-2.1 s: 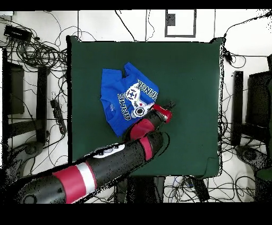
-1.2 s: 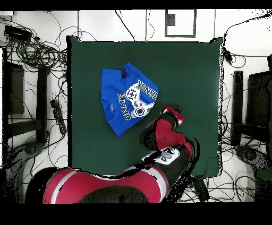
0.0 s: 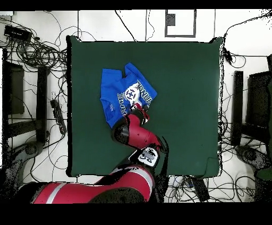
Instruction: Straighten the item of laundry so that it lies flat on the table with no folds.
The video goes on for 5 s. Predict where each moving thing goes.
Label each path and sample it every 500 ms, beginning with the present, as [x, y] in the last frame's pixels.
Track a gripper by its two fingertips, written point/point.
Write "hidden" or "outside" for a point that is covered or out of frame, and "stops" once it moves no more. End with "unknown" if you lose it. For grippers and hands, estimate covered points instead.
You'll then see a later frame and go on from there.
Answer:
blue printed T-shirt: [126, 98] [124, 98] [125, 97] [128, 97] [133, 95] [142, 95] [145, 96] stops
gripper: [147, 107]/[147, 107] [144, 107]/[144, 107] [144, 106]/[144, 106] [154, 100]/[154, 100] [161, 96]/[161, 96] [174, 96]/[174, 96] [184, 100]/[184, 100] [188, 106]/[188, 106] [178, 107]/[178, 107] [160, 109]/[160, 109] [139, 108]/[139, 108]

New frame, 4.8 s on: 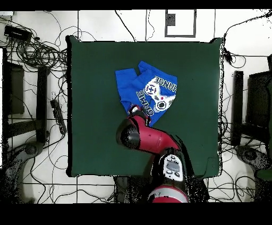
blue printed T-shirt: [145, 96] [145, 96] [145, 96] [145, 98] [144, 107] [142, 118] stops
gripper: [145, 109]/[145, 109] [133, 107]/[133, 107] [132, 109]/[132, 109] [132, 113]/[132, 113] [133, 138]/[133, 138] [141, 153]/[141, 153] [148, 150]/[148, 150] [150, 144]/[150, 144] [161, 126]/[161, 126] [170, 95]/[170, 95] [155, 80]/[155, 80]

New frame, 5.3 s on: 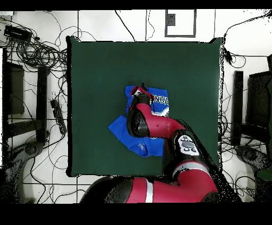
blue printed T-shirt: [142, 121] [142, 121] [142, 127] [142, 126] [142, 125] [146, 120] [150, 115] stops
gripper: [147, 84]/[147, 84] [138, 102]/[138, 102] [138, 123]/[138, 123] [139, 122]/[139, 122] [139, 120]/[139, 120] [149, 97]/[149, 97] [164, 91]/[164, 91] [168, 89]/[168, 89] [168, 89]/[168, 89] [164, 82]/[164, 82] [162, 79]/[162, 79]

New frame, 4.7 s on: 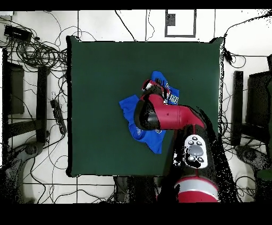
gripper: [161, 79]/[161, 79] [160, 84]/[160, 84] [145, 107]/[145, 107] [135, 116]/[135, 116] [130, 118]/[130, 118] [130, 118]/[130, 118] [127, 110]/[127, 110] [117, 97]/[117, 97] [111, 88]/[111, 88] [124, 95]/[124, 95] [145, 98]/[145, 98]

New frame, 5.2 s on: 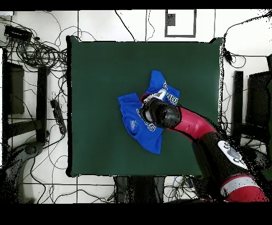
blue printed T-shirt: [150, 112] [149, 112] [149, 112] [149, 112] [147, 108] [141, 98] [136, 91] [133, 90] stops
gripper: [148, 104]/[148, 104] [146, 112]/[146, 112] [146, 111]/[146, 111] [146, 111]/[146, 111] [141, 103]/[141, 103] [131, 91]/[131, 91] [117, 85]/[117, 85] [140, 102]/[140, 102] [168, 100]/[168, 100] [172, 115]/[172, 115] [155, 126]/[155, 126]

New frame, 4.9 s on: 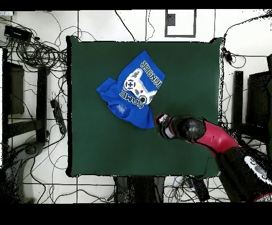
blue printed T-shirt: [133, 90] [133, 90] [132, 90] [132, 90] [132, 90] [133, 89] [141, 90] [154, 95] [163, 102] [165, 107] [164, 108]
gripper: [160, 124]/[160, 124] [147, 127]/[147, 127] [142, 114]/[142, 114] [141, 111]/[141, 111] [142, 111]/[142, 111] [144, 111]/[144, 111] [160, 108]/[160, 108] [186, 118]/[186, 118] [191, 133]/[191, 133] [185, 142]/[185, 142] [180, 140]/[180, 140]

